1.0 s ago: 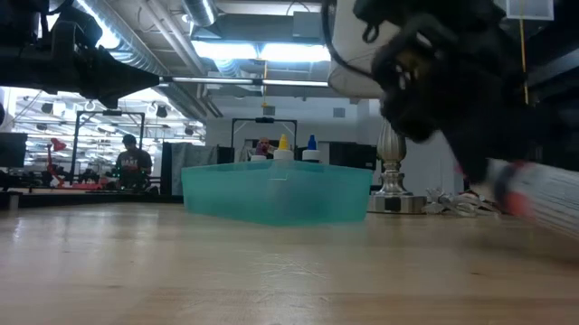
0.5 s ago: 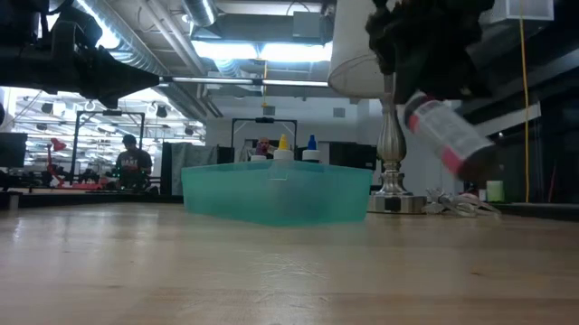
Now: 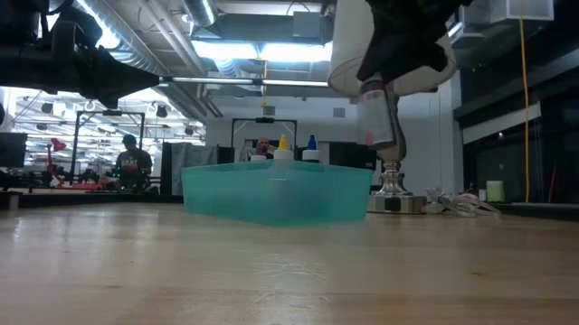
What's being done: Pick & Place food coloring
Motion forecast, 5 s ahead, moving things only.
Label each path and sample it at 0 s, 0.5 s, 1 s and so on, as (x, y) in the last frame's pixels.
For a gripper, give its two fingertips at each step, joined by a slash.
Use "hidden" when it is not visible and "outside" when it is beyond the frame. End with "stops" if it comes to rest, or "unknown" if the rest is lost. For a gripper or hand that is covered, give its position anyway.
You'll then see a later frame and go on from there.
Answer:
pink-capped food coloring bottle: (375, 112) (354, 133) (342, 153) (330, 174) stops
robot's right gripper: (367, 75)/(376, 84) (347, 97)/(356, 102) (333, 116)/(342, 120) (320, 139)/(329, 142) (317, 151)/(328, 153) (322, 134)/(342, 139) (348, 91)/(363, 113) (410, 75)/(417, 117) (440, 96)/(437, 121) (432, 118)/(451, 138) (437, 131)/(460, 150)

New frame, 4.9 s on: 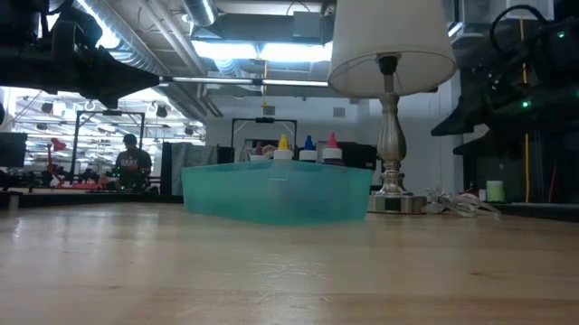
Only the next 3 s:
robot's right gripper: (436, 134)/(459, 153) (440, 115)/(459, 131) (439, 110)/(457, 128) (443, 97)/(460, 117) stops

